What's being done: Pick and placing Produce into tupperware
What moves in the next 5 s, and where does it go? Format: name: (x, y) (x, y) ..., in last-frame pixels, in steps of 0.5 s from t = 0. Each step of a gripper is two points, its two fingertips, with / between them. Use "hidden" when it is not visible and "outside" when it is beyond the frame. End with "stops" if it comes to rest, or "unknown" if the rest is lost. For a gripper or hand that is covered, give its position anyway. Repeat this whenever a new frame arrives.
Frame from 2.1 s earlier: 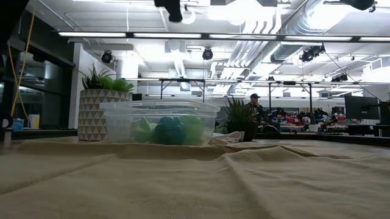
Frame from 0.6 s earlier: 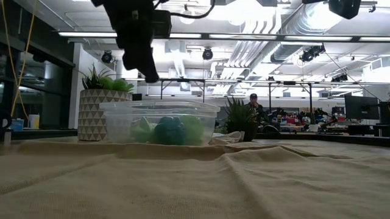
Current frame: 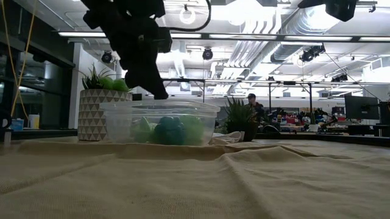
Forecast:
robot's left gripper: (163, 94)/(164, 90) (168, 100)/(169, 95) (169, 86)/(170, 78) (180, 13)/(180, 12) outside outside outside outside (117, 7)/(117, 7) (118, 35)/(118, 35) (115, 34)/(115, 34)
robot's right gripper: outside/(299, 6) outside/(299, 6) outside outside outside outside outside (317, 10)/(317, 10) (319, 20)/(319, 20) (319, 23)/(319, 23) (319, 23)/(319, 23)

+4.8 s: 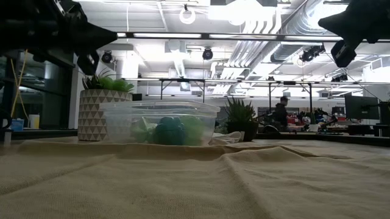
robot's left gripper: (117, 36)/(117, 36) (110, 26)/(110, 26) (104, 33)/(104, 33) (103, 44)/(103, 44) (103, 55)/(103, 55) (103, 55)/(103, 55) (99, 59)/(99, 59) (95, 46)/(95, 46) (94, 46)/(94, 46) (90, 49)/(90, 49) (94, 48)/(94, 48)
robot's right gripper: (319, 23)/(319, 23) (319, 23)/(319, 23) (319, 23)/(319, 23) (319, 23)/(319, 23) (320, 13)/(320, 13) (323, 6)/(323, 6) (324, 15)/(324, 15) (324, 14)/(324, 14) (328, 28)/(328, 28) (335, 41)/(335, 41) (318, 50)/(318, 50)

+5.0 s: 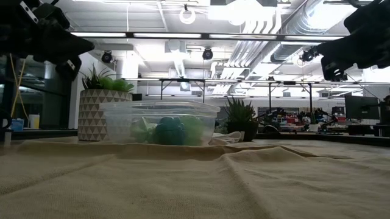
robot's left gripper: (94, 48)/(94, 48) (96, 30)/(96, 30) (98, 26)/(98, 26) (98, 34)/(98, 34) (99, 45)/(99, 45) stops
robot's right gripper: (318, 50)/(318, 50) (314, 51)/(314, 51) (314, 50)/(314, 50) (318, 47)/(318, 47) (312, 52)/(312, 52) stops

